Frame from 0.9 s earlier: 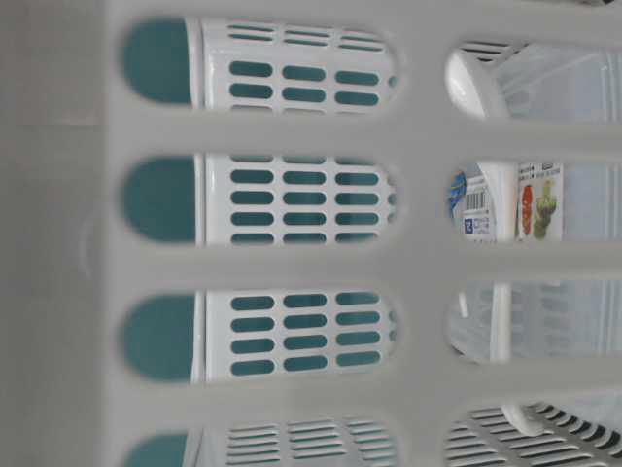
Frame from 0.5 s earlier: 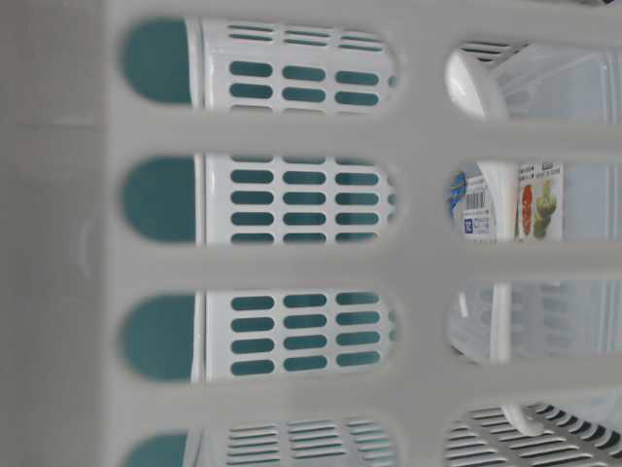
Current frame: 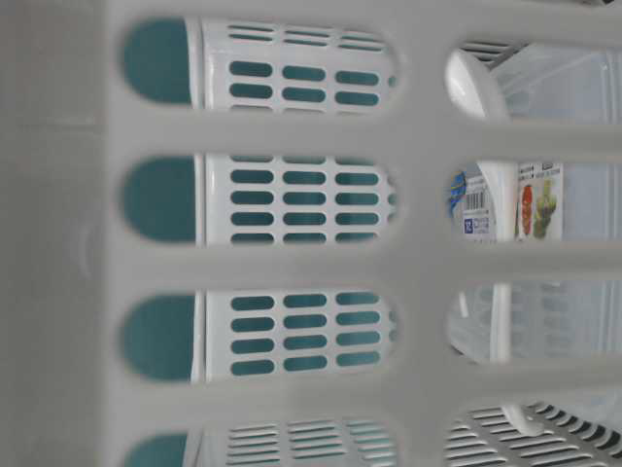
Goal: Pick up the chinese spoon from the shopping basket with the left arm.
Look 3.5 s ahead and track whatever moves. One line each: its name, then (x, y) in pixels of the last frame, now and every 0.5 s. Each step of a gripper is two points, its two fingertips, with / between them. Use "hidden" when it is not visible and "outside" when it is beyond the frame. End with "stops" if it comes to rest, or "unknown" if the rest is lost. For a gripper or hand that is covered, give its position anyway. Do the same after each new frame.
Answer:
black robot gripper: outside (300, 255)/(323, 272) (488, 238)/(484, 268) outside outside outside outside outside

